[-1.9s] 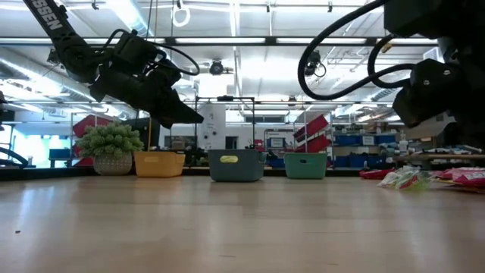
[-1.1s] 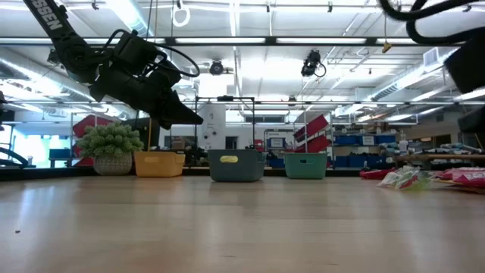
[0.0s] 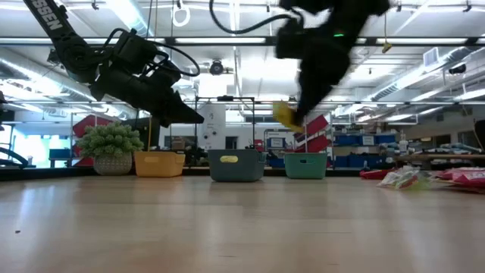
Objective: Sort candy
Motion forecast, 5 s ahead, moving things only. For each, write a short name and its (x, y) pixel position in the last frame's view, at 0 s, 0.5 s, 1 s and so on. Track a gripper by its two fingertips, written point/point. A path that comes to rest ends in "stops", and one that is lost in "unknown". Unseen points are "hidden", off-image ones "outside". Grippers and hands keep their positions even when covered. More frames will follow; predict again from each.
yellow candy packet: (287, 116) (245, 139) (231, 160) stops
large red candy bag: (465, 177) (465, 177) (465, 177) (465, 177) (465, 177) (465, 177) (465, 177) (469, 179) (468, 172) (454, 164) (458, 179)
robot's left gripper: (203, 121)/(203, 121) (201, 124)/(201, 124) (199, 128)/(199, 128) (199, 129)/(199, 129) (202, 123)/(202, 123) (207, 104)/(207, 104) (206, 106)/(206, 106) (204, 112)/(204, 112) stops
robot's right gripper: (292, 123)/(292, 123) (250, 143)/(251, 142) (238, 136)/(243, 133) (240, 152)/(240, 152) (233, 132)/(233, 132) (302, 109)/(302, 109) (402, 140)/(404, 140) (461, 167)/(459, 163) (480, 175)/(480, 175) (401, 143)/(401, 143) (465, 149)/(457, 152)

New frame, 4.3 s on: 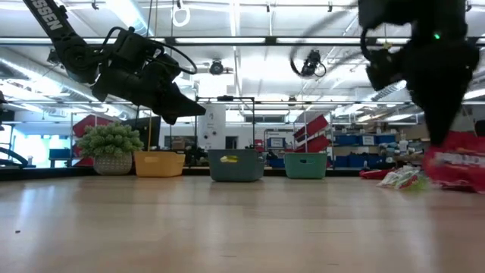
yellow candy packet: hidden hidden hidden hidden hidden hidden hidden (272, 104) (256, 125) (240, 147) (230, 159)
large red candy bag: (458, 159) (452, 172) (464, 186) stops
robot's right gripper: (435, 145)/(435, 145) (425, 154)/(424, 156) outside outside outside outside (362, 77)/(362, 77) (258, 111)/(258, 111) (233, 153)/(235, 152) (232, 127)/(236, 127) (233, 154)/(233, 154)

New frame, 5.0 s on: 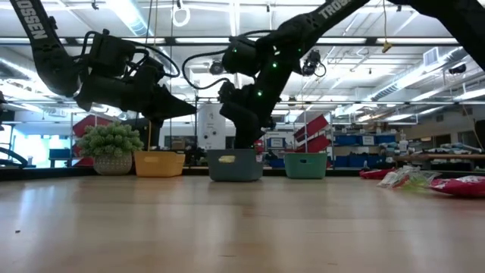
yellow and red candy packet: hidden hidden hidden hidden hidden hidden hidden hidden hidden (307, 101) (255, 123)
robot's right gripper: (233, 154)/(233, 154) (241, 120)/(241, 120) (343, 111)/(343, 111) outside outside outside outside outside outside (384, 84)/(384, 84) (261, 122)/(261, 122)

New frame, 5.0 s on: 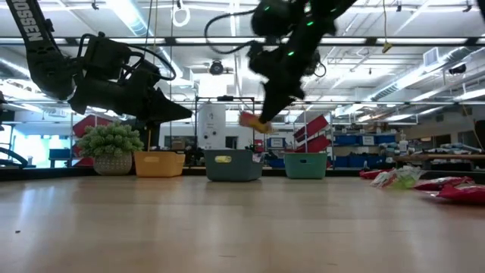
yellow and red candy packet: (255, 123) hidden (229, 155) stops
robot's right gripper: (261, 122)/(261, 122) (244, 152)/(245, 152) (235, 138)/(243, 136) (232, 151)/(232, 151) (240, 122)/(240, 122) (389, 119)/(389, 119) outside outside outside (467, 101)/(466, 101) outside

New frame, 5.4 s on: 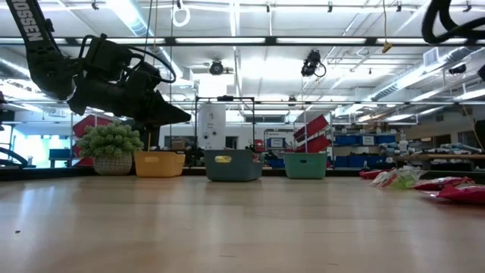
yellow and red candy packet: hidden hidden hidden (271, 114) (256, 129) (241, 143) (237, 149) stops
robot's left gripper: (190, 118)/(190, 118) (190, 118)/(190, 118) (190, 117)/(190, 117) (191, 137)/(191, 137) (203, 151)/(203, 151) (209, 151)/(209, 151) (214, 148)/(214, 148) (202, 129)/(202, 129) (200, 126)/(200, 126) (199, 130)/(199, 130) (199, 131)/(199, 131)
robot's right gripper: outside outside (373, 111)/(373, 111) (264, 100)/(264, 100) (237, 102)/(237, 102) (231, 140)/(231, 140) (218, 122)/(224, 122) (255, 97)/(255, 97) (337, 135)/(338, 135) (396, 162)/(408, 161) (412, 175)/(415, 174)

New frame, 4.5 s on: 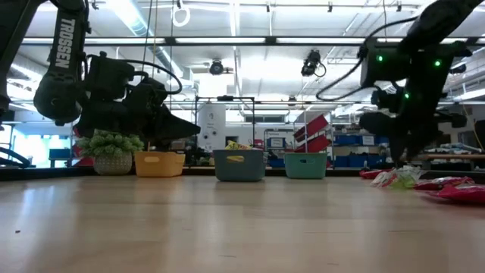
clear-wrapped candy: (405, 174) (405, 170) (353, 146) (306, 126) hidden hidden hidden hidden hidden hidden hidden
clear-wrapped candy: (385, 177) (385, 177) (385, 177) (385, 177) (385, 177) (385, 177) (385, 177) (381, 175) (376, 173) (311, 133) hidden
robot's left gripper: (199, 130)/(199, 130) (199, 131)/(199, 131) (200, 132)/(200, 132) (200, 132)/(200, 132) (199, 133)/(199, 133) (199, 133)/(199, 133) (200, 133)/(200, 132) (200, 133)/(200, 133) (200, 133)/(200, 133) (200, 118)/(200, 118) (199, 120)/(199, 120)
robot's right gripper: (396, 162)/(408, 161) (412, 175)/(415, 174) (347, 124)/(347, 124) (301, 139)/(301, 139) (293, 166)/(293, 166) (291, 148)/(299, 150) (353, 140)/(359, 140) (386, 172)/(400, 171) (377, 173)/(378, 173) (313, 133)/(314, 133) (300, 157)/(302, 158)

